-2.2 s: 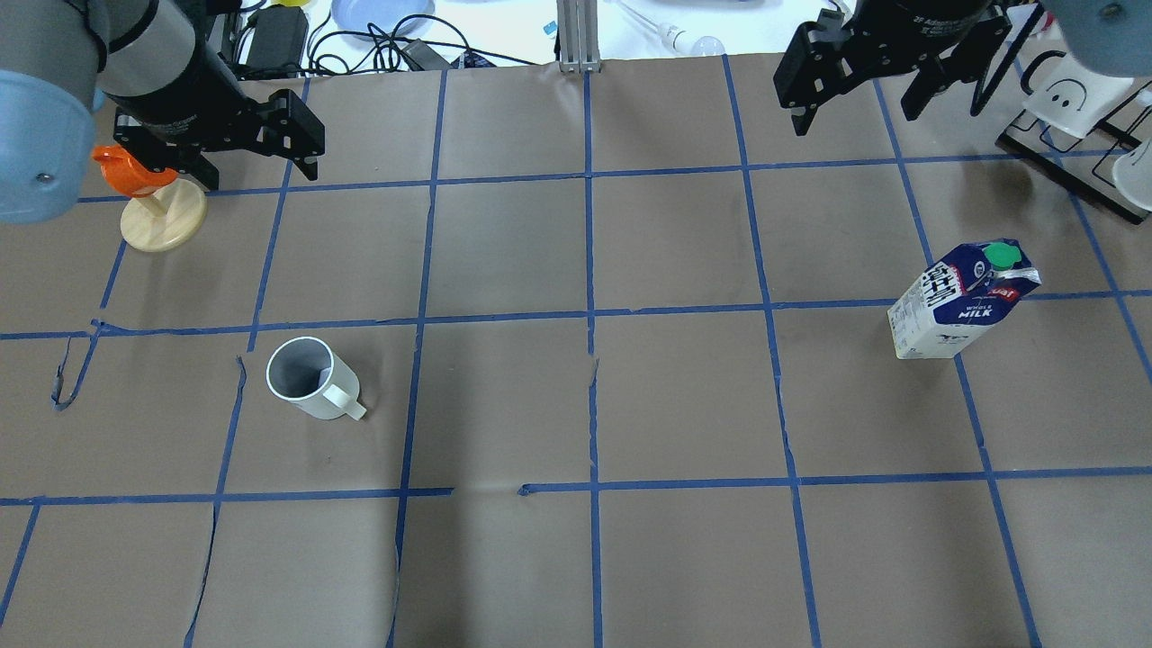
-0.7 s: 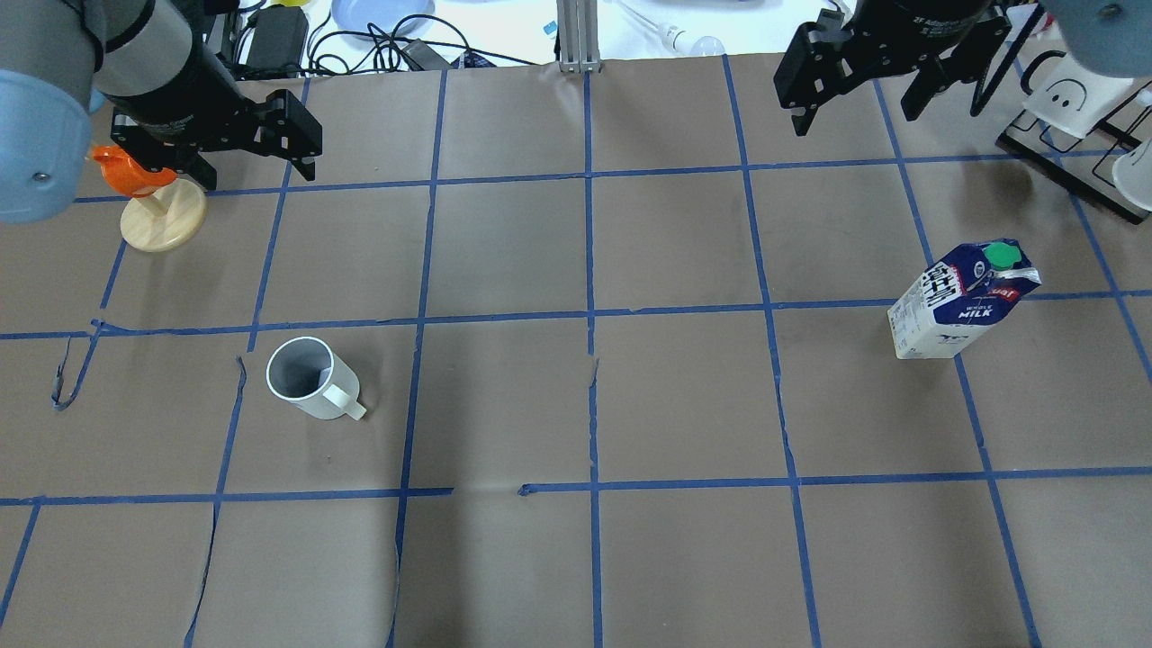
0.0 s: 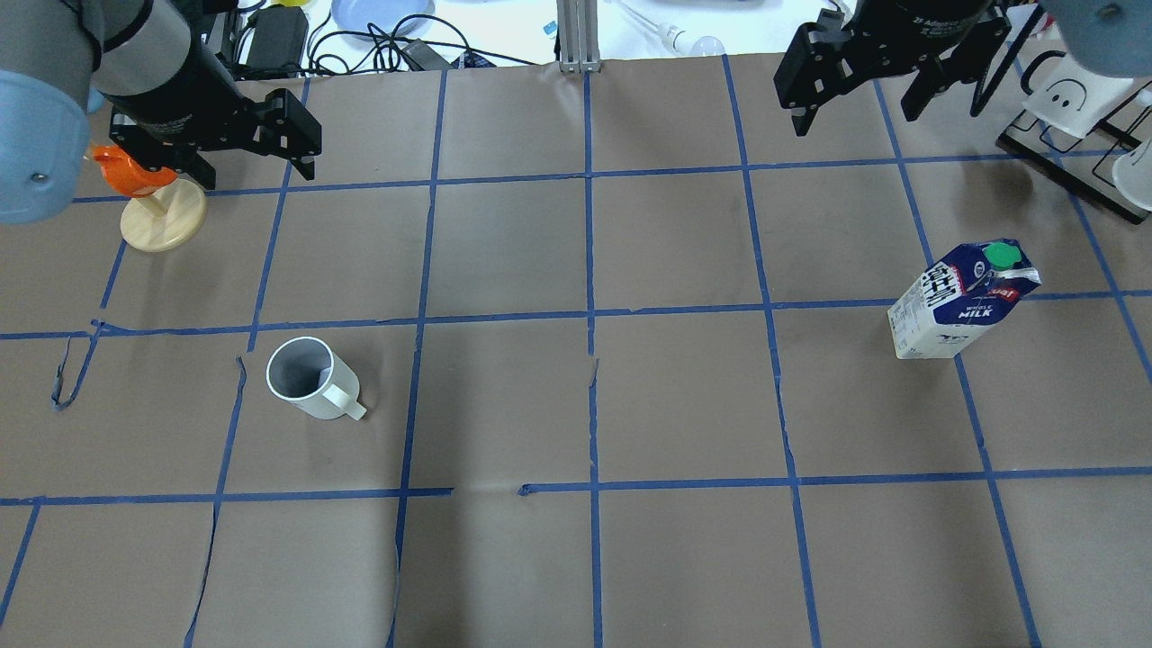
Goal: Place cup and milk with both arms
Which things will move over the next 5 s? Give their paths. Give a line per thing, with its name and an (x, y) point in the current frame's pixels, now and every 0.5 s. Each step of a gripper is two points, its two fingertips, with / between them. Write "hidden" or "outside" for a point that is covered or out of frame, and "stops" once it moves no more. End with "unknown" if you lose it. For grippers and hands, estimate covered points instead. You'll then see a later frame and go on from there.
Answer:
white mug: (315, 378) (315, 378) (315, 378) (315, 378) (315, 378) (315, 378) (320, 368) (365, 338) (453, 327) (541, 316) (592, 331)
robot's left gripper: (217, 181)/(307, 172) (216, 182)/(306, 172) (186, 206)/(274, 202) (178, 308)/(256, 306) (221, 352)/(291, 348) (244, 383)/(308, 378) (272, 371)/(284, 370) (311, 310)/(314, 310) (404, 291)/(407, 290) (506, 309)/(509, 308) (553, 334)/(556, 333)

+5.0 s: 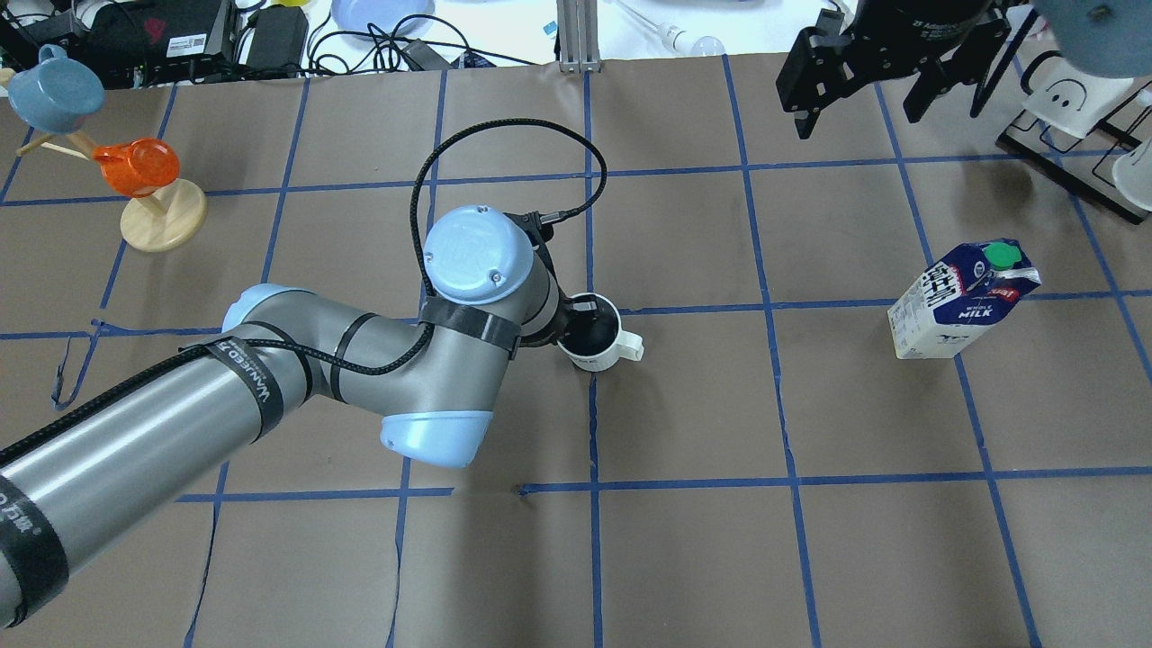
blue and white milk carton: (959, 301) (959, 301) (959, 301) (959, 301) (959, 301) (959, 301) (959, 301) (961, 302) (958, 297) (928, 274) (785, 267)
robot's left gripper: (556, 336)/(559, 335) (548, 334)/(571, 327) (452, 281)/(521, 269) (300, 235)/(382, 231) (247, 198)/(335, 189) stops
robot's right gripper: (805, 129)/(905, 115) (804, 133)/(903, 118) (804, 136)/(903, 121) (803, 137)/(902, 122) (815, 139)/(912, 128) (891, 173)/(976, 154) (962, 231)/(1041, 219) (973, 267)/(1047, 263) (979, 277)/(1014, 276) (945, 245)/(978, 245) (787, 235)/(820, 237)

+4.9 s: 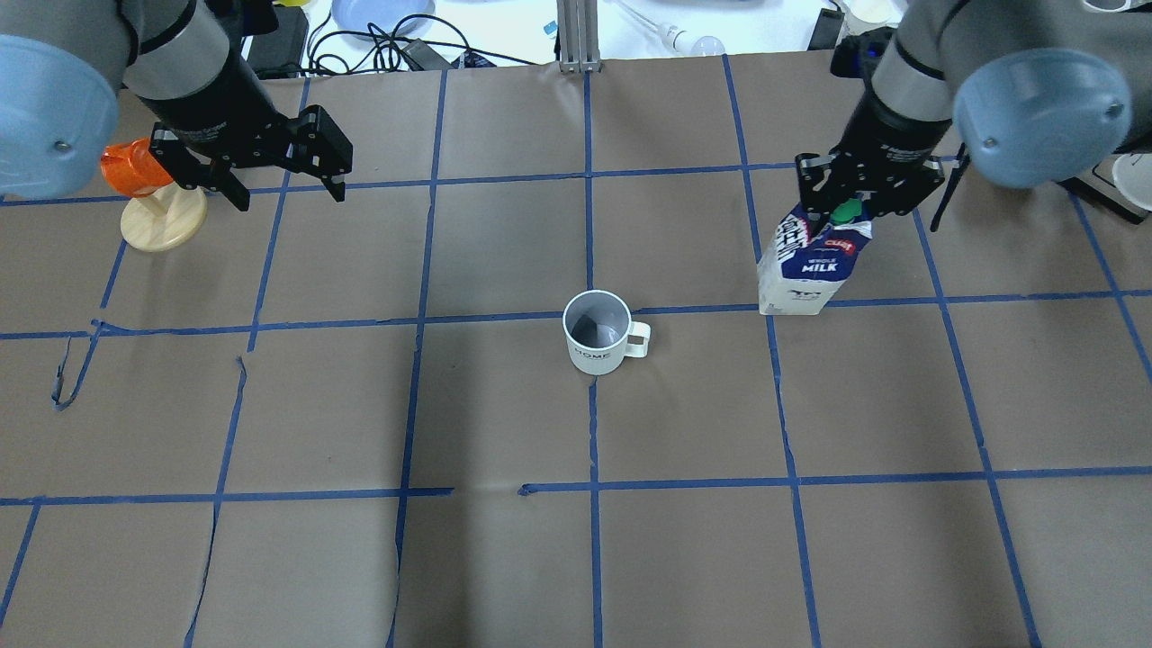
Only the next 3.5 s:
blue and white milk carton: (810, 259) (695, 295) (681, 308) stops
robot's right gripper: (819, 229)/(852, 230) (690, 268)/(723, 272) (675, 281)/(707, 285) (669, 278)/(716, 283) (677, 203)/(762, 209) (698, 149)/(797, 156) (769, 139)/(871, 142) (804, 137)/(904, 137)

